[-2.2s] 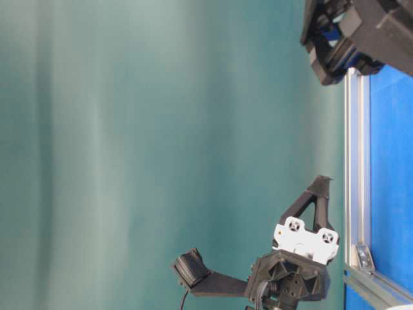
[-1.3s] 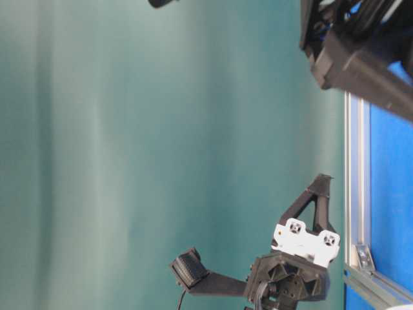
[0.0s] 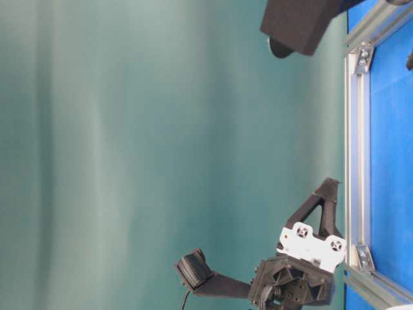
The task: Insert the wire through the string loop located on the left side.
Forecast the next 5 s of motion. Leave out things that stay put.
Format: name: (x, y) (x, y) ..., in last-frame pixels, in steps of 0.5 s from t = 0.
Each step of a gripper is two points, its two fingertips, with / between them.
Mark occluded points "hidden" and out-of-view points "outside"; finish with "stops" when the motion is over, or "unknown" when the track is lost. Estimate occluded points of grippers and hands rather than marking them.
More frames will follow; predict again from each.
left gripper: (330, 179)/(338, 181) (331, 180)/(339, 182) (332, 181)/(340, 183) (333, 181)/(341, 184) (333, 181)/(341, 184) (335, 182)/(343, 185) stops

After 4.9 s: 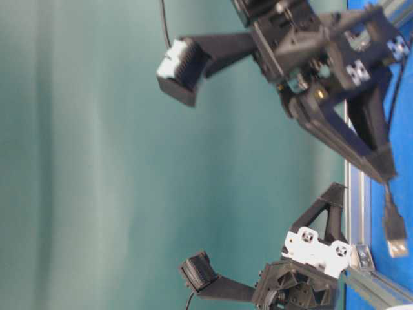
black USB wire: (389, 197) (396, 224) (399, 240) (399, 240) (399, 240) (399, 242) (398, 251) (401, 272) (409, 249) stops
left gripper: (337, 183)/(344, 187) (337, 183)/(344, 187) (337, 183)/(344, 187) (337, 183)/(344, 187) (337, 183)/(344, 187) (337, 183)/(344, 187) (337, 183)/(344, 187) (337, 183)/(344, 187) (338, 184)/(345, 187) (340, 212)/(347, 215) (341, 273)/(348, 276)
right gripper: (383, 181)/(390, 178) (391, 210)/(399, 206) (395, 226)/(403, 222) (395, 226)/(403, 222) (395, 226)/(403, 222) (394, 228)/(403, 224) (393, 241)/(402, 237) (397, 287)/(405, 284) (401, 308)/(410, 306) stops

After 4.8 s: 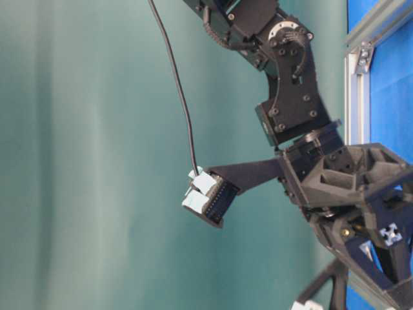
left gripper: (341, 256)/(349, 259) (339, 301)/(347, 305) outside outside outside outside outside outside outside outside outside

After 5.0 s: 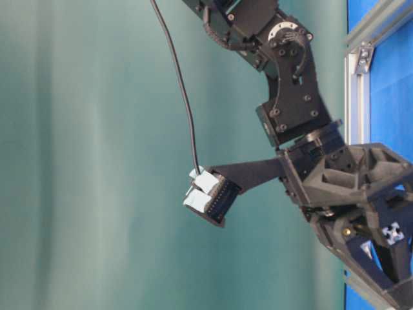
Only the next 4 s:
black USB wire: (410, 251) (410, 282) (404, 291) (404, 297) (406, 301) (405, 300) (405, 300) hidden hidden
right gripper: (402, 309)/(412, 307) (399, 296)/(412, 309) (398, 291)/(412, 309) (398, 291)/(412, 309) (398, 291)/(412, 309) (398, 291)/(412, 309) (398, 291)/(412, 309) (395, 291)/(412, 309) (383, 291)/(412, 309)

